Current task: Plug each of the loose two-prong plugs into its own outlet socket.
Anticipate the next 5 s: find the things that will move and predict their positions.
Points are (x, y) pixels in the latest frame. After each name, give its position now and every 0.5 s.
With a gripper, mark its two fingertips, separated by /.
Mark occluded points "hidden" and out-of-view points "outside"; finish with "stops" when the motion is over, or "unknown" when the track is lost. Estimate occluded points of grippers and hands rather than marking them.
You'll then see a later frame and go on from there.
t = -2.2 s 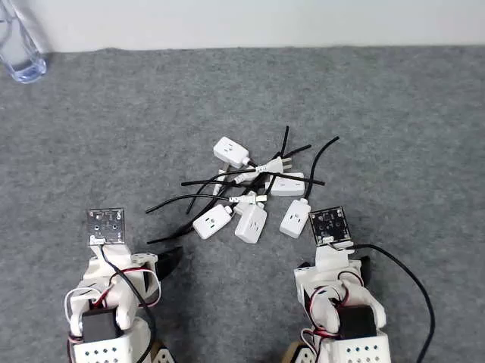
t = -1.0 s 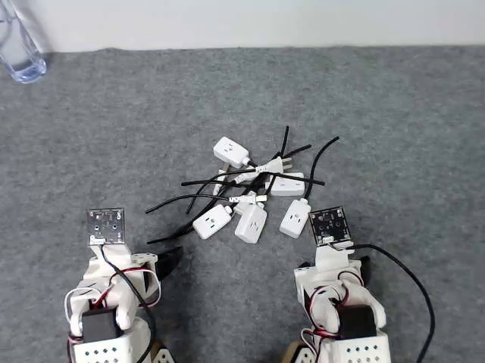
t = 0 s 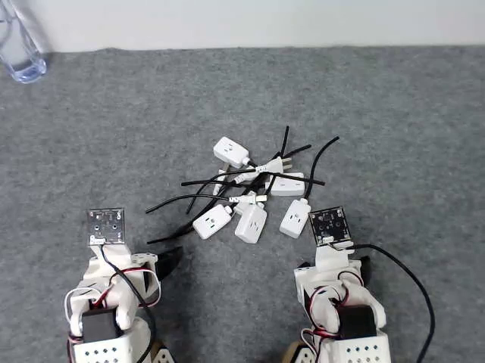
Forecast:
left gripper: (106, 256)/(183, 247) (91, 221)/(163, 211) (76, 187)/(142, 175) (66, 179)/(136, 171) (127, 192)/(184, 215) (145, 208)/(195, 243) (145, 226)/(181, 262) (125, 226)/(157, 250) (79, 201)/(123, 195) (89, 175)/(132, 172) (107, 177)/(152, 178)
right gripper: (305, 263)/(368, 256) (318, 226)/(384, 225) (332, 188)/(400, 194) (357, 169)/(430, 186) (352, 180)/(423, 196) (343, 190)/(412, 202) (329, 197)/(379, 198) (318, 202)/(357, 194) (311, 206)/(359, 194) (311, 206)/(359, 194) (311, 212)/(360, 202)

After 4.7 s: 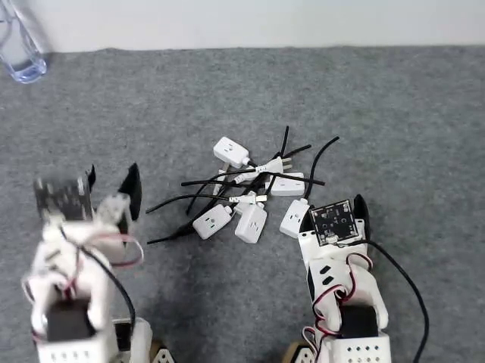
white outlet socket with black cord: (212, 222) (212, 222) (212, 222) (212, 222) (212, 222) (212, 222) (212, 222) (212, 222) (214, 221) (218, 220) (171, 224)
white two-prong plug with black cord: (271, 166) (271, 166) (271, 166) (271, 166) (271, 166) (271, 166) (271, 166) (271, 166) (271, 166) (271, 166) (262, 162)
white two-prong plug with black cord: (245, 199) (245, 199) (245, 199) (245, 199) (245, 199) (245, 199) (245, 199) (245, 199) (245, 199) (245, 199) (237, 185)
left gripper: (92, 164)/(136, 163) (117, 185)/(162, 188) (117, 204)/(163, 202) (115, 202)/(160, 198) (113, 200)/(158, 194) (145, 204)/(186, 209) (182, 208)/(214, 234) (183, 209)/(214, 236) (191, 210)/(216, 237) (202, 212)/(219, 234) (159, 220)/(176, 238)
right gripper: (311, 206)/(359, 194) (311, 216)/(360, 206) (301, 215)/(352, 196) (293, 211)/(340, 196) (285, 207)/(327, 195) (289, 211)/(326, 201) (299, 206)/(333, 203) (299, 207)/(332, 205) (297, 210)/(326, 208) (295, 212)/(319, 211) (294, 211)/(318, 211)

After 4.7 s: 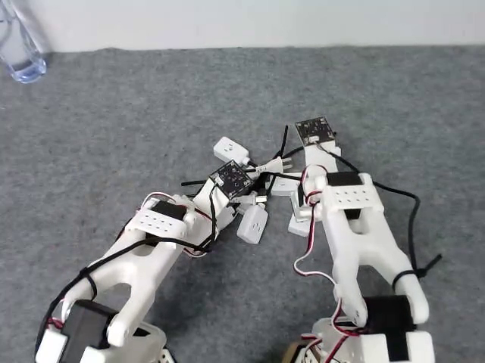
white outlet socket with black cord: (220, 219) (139, 227) (59, 235) (48, 248) (49, 256) stops
white outlet socket with black cord: (302, 216) (302, 215) (302, 213) (304, 213) (309, 211) (314, 207) (307, 208) stops
white outlet socket with black cord: (232, 153) (223, 149) (213, 144) stops
white two-prong plug with black cord: (271, 166) (256, 159) (240, 151) stops
white two-prong plug with black cord: (245, 199) (231, 176) (218, 154) (215, 149) stops
left gripper: (206, 213)/(220, 233) (128, 225)/(146, 241) (50, 236)/(72, 249) (56, 237)/(93, 248) (110, 213)/(173, 229) (189, 210)/(249, 237) (215, 205)/(262, 228) (229, 210)/(269, 227) (234, 213)/(263, 228) (236, 213)/(260, 227) (200, 211)/(224, 223)
right gripper: (294, 212)/(318, 212) (294, 211)/(318, 211) (293, 210)/(317, 210) (296, 209)/(320, 209) (303, 207)/(327, 207) (317, 205)/(341, 205) (318, 204)/(343, 204) (326, 200)/(350, 200) (331, 199)/(355, 199) stops

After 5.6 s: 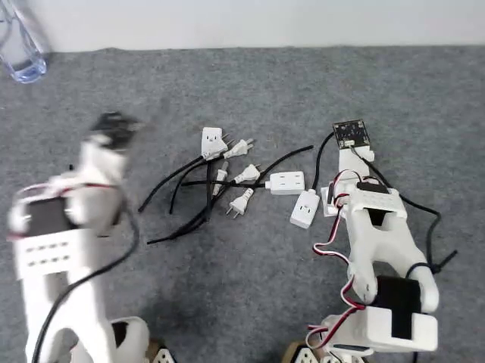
white outlet socket with black cord: (305, 208) (305, 208) (305, 208) (305, 208) (306, 207) (310, 204) (310, 205) hidden hidden hidden (139, 224)
white two-prong plug with black cord: (241, 203) (241, 203) (241, 203) (241, 203) (241, 203) (241, 203) (240, 204) (224, 207) (214, 209) stops
left gripper: (87, 206)/(115, 215) (5, 249)/(33, 257) (10, 254)/(42, 256) (30, 230)/(81, 217) (103, 207)/(166, 200) (94, 214)/(155, 200) (88, 214)/(149, 198) (78, 214)/(138, 194) (57, 230)/(111, 207) (31, 256)/(78, 232) (5, 282)/(45, 256)
right gripper: (329, 203)/(353, 203) (329, 203)/(353, 203) (328, 203)/(353, 203) (322, 201)/(349, 198) (303, 193)/(337, 186) (296, 202)/(328, 197) (296, 205)/(324, 200) (284, 203)/(311, 194) (246, 208)/(269, 195) (194, 219)/(211, 202) (143, 231)/(153, 209)

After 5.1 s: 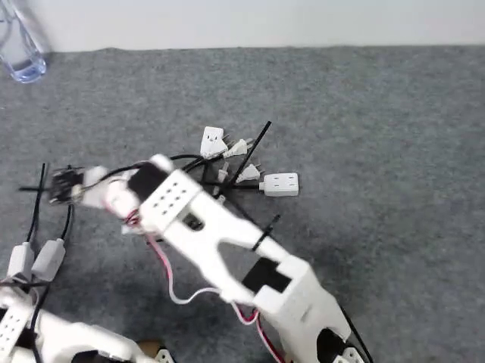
white outlet socket with black cord: (49, 258) (50, 257) (51, 257) hidden hidden hidden hidden hidden hidden hidden (72, 246)
white outlet socket with black cord: (139, 224) (124, 237) (109, 250) stops
white outlet socket with black cord: (279, 185) (279, 185) (279, 185) (279, 185) (279, 185) (279, 185) (279, 184) (285, 186) (281, 166) hidden hidden
white two-prong plug with black cord: (246, 175) hidden hidden hidden hidden (246, 175) (246, 175) (249, 175) (242, 161) (222, 153) (206, 147)
white two-prong plug with black cord: (214, 209) hidden hidden hidden hidden (214, 209) (214, 209) (219, 216) (222, 216) hidden hidden
left gripper: (0, 287)/(38, 261) (2, 289)/(42, 270) (4, 291)/(47, 278) (20, 279)/(67, 262) (36, 266)/(86, 246) (52, 253)/(106, 230) (52, 253)/(106, 230) (52, 254)/(107, 231) (48, 259)/(98, 235) (21, 281)/(48, 254) (0, 299)/(8, 268)
right gripper: (133, 233)/(142, 210) (142, 205)/(158, 153) (152, 178)/(174, 95) (197, 187)/(211, 116) (243, 195)/(247, 138) (288, 204)/(283, 159) (288, 197)/(286, 167) (295, 198)/(294, 173) (292, 186)/(291, 159) (258, 214)/(260, 186) (216, 238)/(220, 211)

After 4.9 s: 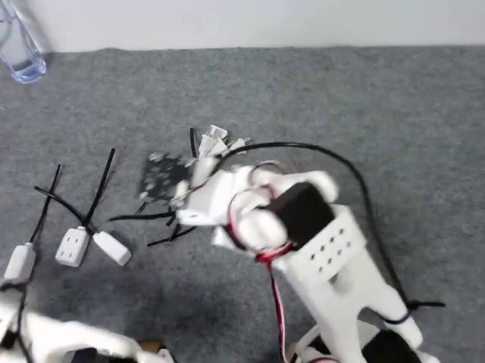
white outlet socket with black cord: (21, 263) (20, 264) (28, 264) (37, 265) (43, 265) (43, 265) hidden hidden (43, 265) stops
white outlet socket with black cord: (111, 247) (111, 247) (112, 247) (113, 247) (114, 247) (114, 247) (114, 247) hidden hidden hidden (102, 261)
white outlet socket with black cord: hidden (136, 238) (124, 239) (109, 240) (100, 241) (100, 241) (111, 225) hidden hidden hidden (115, 221)
left gripper: (0, 299)/(8, 268) outside outside outside outside outside (39, 256)/(96, 238) (95, 218)/(153, 207) (136, 189)/(194, 181) (91, 219)/(149, 205) (45, 249)/(103, 229)
right gripper: (231, 236)/(235, 208) (155, 247)/(158, 222) (133, 233)/(138, 184) (123, 213)/(133, 131) (163, 178)/(189, 83) (258, 183)/(305, 113) (304, 218)/(362, 170) (312, 227)/(374, 189) (320, 227)/(384, 198) (269, 204)/(324, 174) (219, 181)/(263, 150)

